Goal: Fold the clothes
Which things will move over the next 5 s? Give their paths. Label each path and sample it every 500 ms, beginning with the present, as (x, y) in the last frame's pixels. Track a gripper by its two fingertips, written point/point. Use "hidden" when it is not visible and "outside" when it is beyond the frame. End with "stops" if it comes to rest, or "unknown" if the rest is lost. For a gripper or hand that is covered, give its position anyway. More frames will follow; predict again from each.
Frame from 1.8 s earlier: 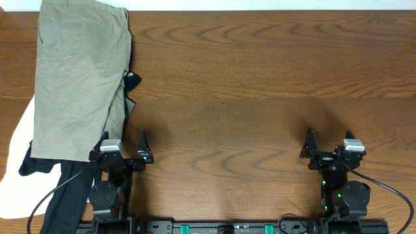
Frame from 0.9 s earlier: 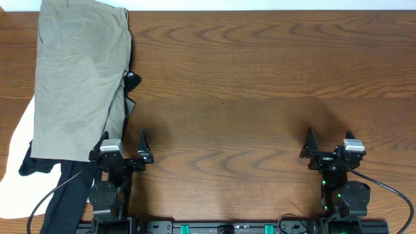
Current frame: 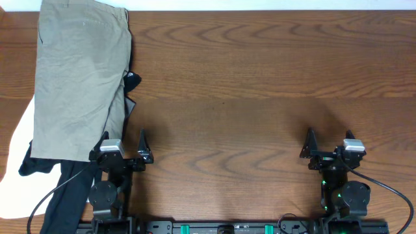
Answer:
khaki shorts: (79, 79) (79, 79) (79, 79) (79, 79) (79, 79) (79, 79) (79, 79) (83, 77) (115, 80) (229, 106) (230, 106)
robot's left gripper: (111, 132)/(144, 130) (111, 132)/(144, 130) (108, 124)/(143, 124) (104, 101)/(140, 100) (103, 71)/(139, 69) (118, 71)/(148, 70) (114, 66)/(140, 68) (121, 66)/(121, 66) (165, 34)/(165, 34) (240, 77)/(240, 78) (200, 67)/(232, 75)
robot's right gripper: (310, 128)/(345, 131) (312, 126)/(348, 129) (317, 119)/(355, 120) (316, 90)/(357, 87) (288, 61)/(321, 53) (280, 60)/(308, 52) (276, 62)/(302, 55) (273, 63)/(296, 57) (275, 61)/(295, 56) (299, 58)/(319, 60) (307, 57)/(326, 60)

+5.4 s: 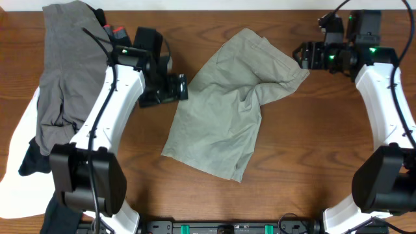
khaki shorts: (230, 106) (230, 106) (230, 106) (229, 105) (228, 102) (227, 108) (227, 109) (227, 109) (227, 109) (228, 110) (233, 114)
robot's left gripper: (160, 101)/(188, 97) (166, 136)/(185, 133) (160, 145)/(179, 144) (168, 147)/(169, 147) (168, 121)/(168, 121) (158, 122)/(162, 122) (151, 124)/(163, 124) (144, 135)/(157, 133) (156, 140)/(156, 140) (181, 110)/(182, 110) (251, 126)/(251, 127)
robot's right gripper: (293, 54)/(313, 54) (289, 55)/(309, 54) (285, 55)/(305, 55) (286, 55)/(306, 54) (288, 52)/(308, 51) (282, 41)/(299, 39) (276, 49)/(294, 47) (275, 50)/(295, 48) (276, 50)/(297, 48) (286, 48)/(304, 48) (306, 47)/(323, 50)

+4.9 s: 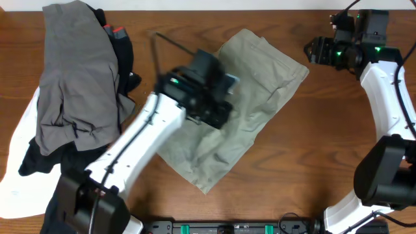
khaki shorts: (229, 110) (246, 128) (252, 136) (252, 137) (252, 138) (252, 138) (252, 137) (270, 132) (273, 134) stops
robot's left gripper: (232, 119)/(232, 119) (307, 158)/(307, 159) (304, 136)/(316, 172) (190, 77)/(221, 95) (171, 93)/(201, 100) (172, 95)/(202, 101) (174, 96)/(203, 102) (175, 87)/(205, 94) (180, 89)/(207, 95) (196, 127)/(196, 127) (197, 155)/(198, 155)
robot's right gripper: (305, 48)/(322, 51) (309, 46)/(326, 49) (310, 39)/(328, 41) (259, 36)/(277, 34) (240, 59)/(254, 56) (242, 64)/(251, 63) (256, 65)/(256, 65) (355, 71)/(358, 72) (355, 82)/(369, 92) (297, 56)/(297, 56) (264, 85)/(264, 85)

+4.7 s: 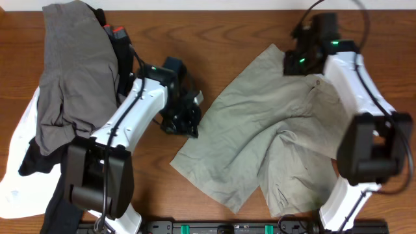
khaki shorts: (273, 134) (273, 134) (273, 134) (273, 134) (273, 134) (267, 124) (253, 115) (250, 114) (250, 112) (251, 102) (252, 91)
robot's left gripper: (198, 138)/(198, 139) (196, 160)/(197, 159) (191, 160)/(192, 160) (192, 153)/(193, 153) (193, 155)/(194, 155) (184, 118)/(184, 118) (162, 77)/(162, 77) (155, 67)/(164, 64) (155, 90)/(165, 87) (154, 89)/(166, 85) (151, 87)/(170, 81)
robot's right gripper: (281, 70)/(281, 70) (263, 90)/(263, 90) (263, 102)/(263, 102) (262, 98)/(262, 98) (261, 94)/(261, 94) (258, 74)/(259, 74) (254, 66)/(266, 65) (283, 51)/(286, 51) (276, 86)/(276, 86) (258, 97)/(258, 97) (245, 83)/(245, 83)

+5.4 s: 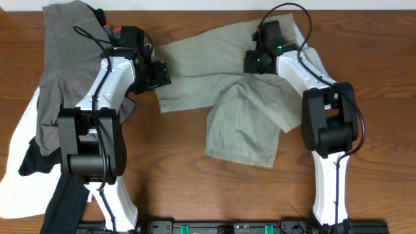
khaki shorts: (252, 83) (281, 75) (280, 76) (275, 77) (274, 77) (274, 77) (271, 78) (263, 79) (254, 75) stops
robot's left gripper: (151, 86)/(170, 80) (151, 86)/(170, 80) (151, 86)/(170, 80) (151, 85)/(170, 80) (167, 93)/(189, 96) (214, 111)/(232, 124) (229, 117)/(230, 118) (197, 103)/(197, 104) (160, 90)/(189, 99) (192, 119)/(215, 133) (212, 130)/(229, 151)
robot's right gripper: (252, 66)/(252, 66) (287, 59)/(287, 59) (283, 59)/(283, 59) (271, 62)/(280, 65) (285, 48)/(316, 55) (300, 51)/(329, 59) (304, 51)/(333, 59) (303, 51)/(333, 60) (306, 64)/(336, 73) (318, 84)/(346, 94) (319, 91)/(346, 101)

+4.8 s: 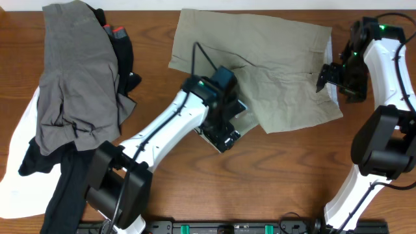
khaki shorts: (254, 75) (254, 75) (254, 75) (254, 75) (255, 72) (255, 72) (254, 70) (256, 70) (258, 77) (260, 85) (261, 86)
robot's left gripper: (212, 128)/(231, 148) (212, 134)/(227, 153) (211, 139)/(222, 156) (216, 145)/(217, 146) (199, 130)/(199, 130) (183, 124)/(183, 125) (180, 114)/(181, 115) (181, 112)/(181, 113) (169, 105)/(169, 105) (163, 103)/(164, 103) (169, 79)/(170, 79)
robot's right gripper: (318, 91)/(344, 101) (319, 90)/(346, 100) (319, 89)/(346, 99) (318, 89)/(342, 100) (325, 92)/(348, 102) (318, 110)/(336, 118) (322, 116)/(331, 121) (330, 120)/(330, 120) (347, 121)/(347, 121) (351, 126)/(351, 126) (351, 123)/(351, 123)

